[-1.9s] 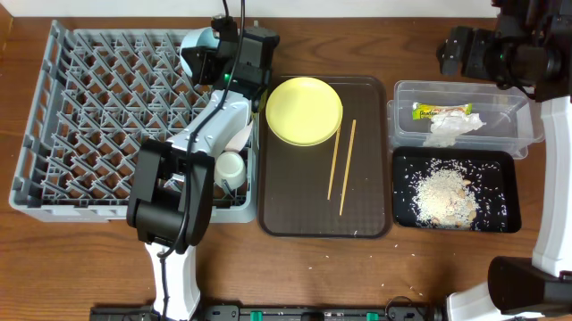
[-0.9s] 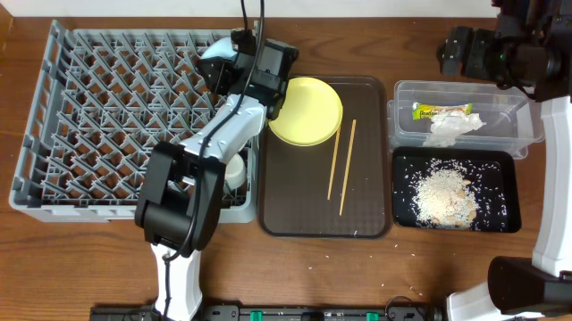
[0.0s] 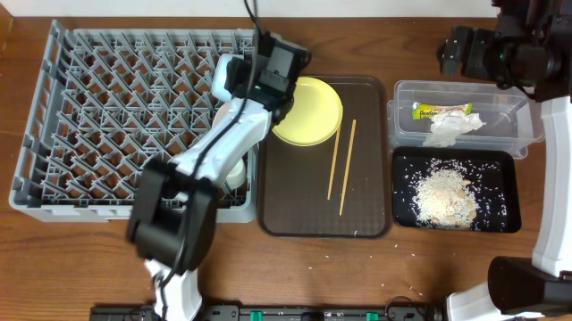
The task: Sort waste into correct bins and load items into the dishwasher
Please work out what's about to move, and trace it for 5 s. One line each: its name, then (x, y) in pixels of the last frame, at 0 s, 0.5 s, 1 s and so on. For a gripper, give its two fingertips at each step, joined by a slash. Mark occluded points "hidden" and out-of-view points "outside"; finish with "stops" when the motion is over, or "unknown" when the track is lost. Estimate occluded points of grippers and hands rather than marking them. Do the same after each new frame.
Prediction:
yellow plate: (304, 111) (304, 111) (304, 111) (304, 111) (310, 119) (325, 133) (327, 134) (328, 135) (328, 135) (335, 138) (327, 135)
wooden chopstick: (335, 153) (335, 153) (335, 153) (335, 153) (337, 154) (353, 167) (353, 167) (353, 167) (353, 167) (365, 172) (368, 174)
wooden chopstick: (348, 168) (348, 168) (348, 168) (348, 168) (348, 168) (354, 173) (354, 173) (354, 173) (354, 173) (368, 182) (372, 184)
left gripper: (229, 68)/(232, 87) (260, 85)/(270, 104) (292, 102)/(307, 121) (308, 109)/(327, 130) (320, 111)/(338, 136) (336, 127)/(352, 150) (312, 119)/(321, 141) (294, 113)/(297, 134) (298, 118)/(300, 138) (303, 119)/(303, 138) (299, 112)/(298, 130)

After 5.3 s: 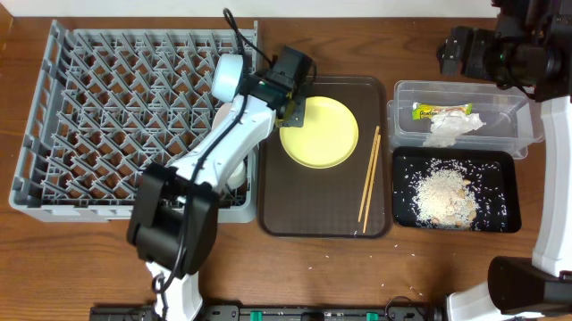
yellow plate: (319, 132) (321, 132) (327, 132) (333, 133) (329, 133) (326, 133) (324, 133) (325, 133) (332, 137) (337, 143) (331, 140)
left gripper: (295, 107)/(293, 125) (296, 108)/(294, 126) (299, 113)/(298, 131) (303, 118)/(302, 136) (302, 116)/(300, 134) (300, 114)/(299, 132) (296, 114)/(295, 133) (295, 117)/(295, 137) (303, 121)/(303, 138) (299, 114)/(299, 129) (286, 95)/(284, 116)

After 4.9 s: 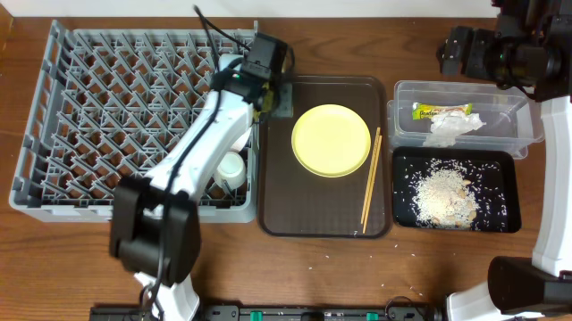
yellow plate: (331, 140) (331, 140) (331, 140) (336, 143) (334, 139) (334, 134) (334, 116) (282, 83) (169, 55) (151, 68) (158, 80)
left gripper: (284, 93)/(282, 114) (292, 102)/(290, 123) (303, 123)/(302, 142) (309, 123)/(307, 141) (303, 121)/(301, 134) (299, 119)/(298, 128) (295, 107)/(295, 114) (243, 84)/(244, 91) (137, 75)/(140, 82) (134, 79)/(137, 86) (145, 81)/(148, 88)

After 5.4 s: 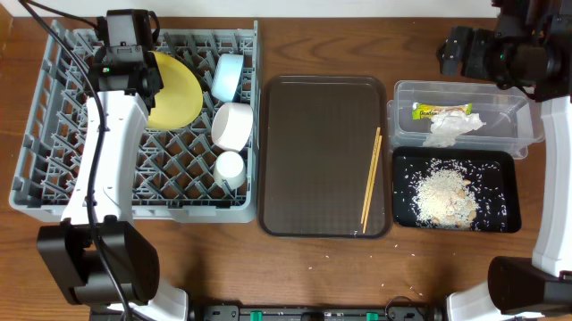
yellow plate: (164, 90) (157, 93) (150, 91) (170, 95) (182, 98) stops
wooden chopstick: (370, 176) (370, 176) (370, 176) (370, 176) (370, 176) (370, 176) (370, 176) (370, 176) (370, 176) (379, 179) (382, 179)
left gripper: (154, 82)/(157, 89) (172, 87)/(178, 96) (189, 87)/(200, 98) (192, 95)/(205, 101) (219, 100)/(235, 106) (292, 117)/(309, 128) (355, 150)/(371, 161) (365, 157)/(380, 169) (365, 155)/(379, 165) (370, 156)/(383, 164) (373, 156)/(384, 164)

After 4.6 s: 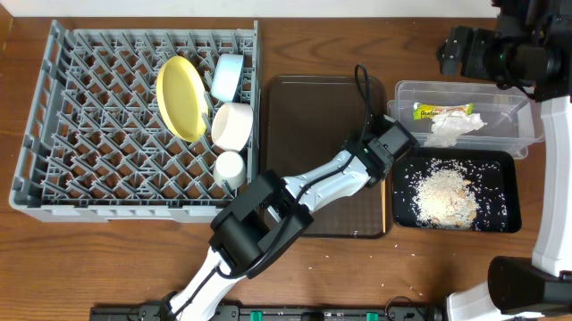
wooden chopstick: (382, 179) (382, 179) (382, 179) (382, 179) (368, 180) (360, 180) (360, 180) (361, 180) (361, 180) (357, 182) (329, 185)
wooden chopstick: (382, 184) (382, 184) (382, 184) (382, 184) (378, 184) (371, 183) stops
left gripper: (372, 156)/(384, 164) (373, 156)/(384, 164) (373, 159)/(388, 170) (370, 160)/(388, 172) (363, 158)/(381, 169) (357, 155)/(372, 165) (353, 151)/(365, 159) (348, 150)/(360, 155) (347, 150)/(359, 154) (344, 150)/(350, 152) (331, 150)/(336, 152)

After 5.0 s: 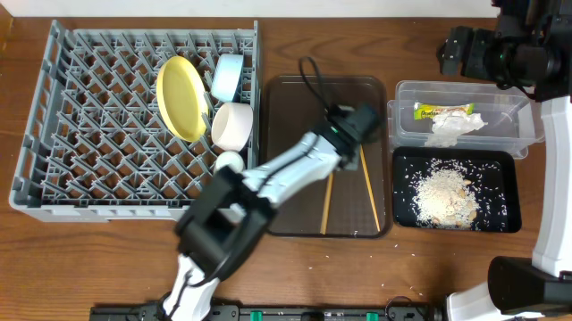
wooden chopstick: (329, 185) (210, 126) (189, 139) (201, 148) stops
wooden chopstick: (368, 182) (368, 182) (368, 182) (368, 182) (368, 182) (368, 182) (368, 182) (368, 183) (346, 178) (290, 166) (235, 155)
left gripper: (331, 150)/(336, 152) (210, 90)/(216, 92) (191, 102)/(198, 103) (218, 107)/(229, 109) (307, 119)/(326, 127) (348, 142)/(365, 150) (352, 147)/(365, 153) (356, 153)/(365, 155) (338, 150)/(344, 151) (286, 135)/(291, 136) (234, 120)/(239, 121)

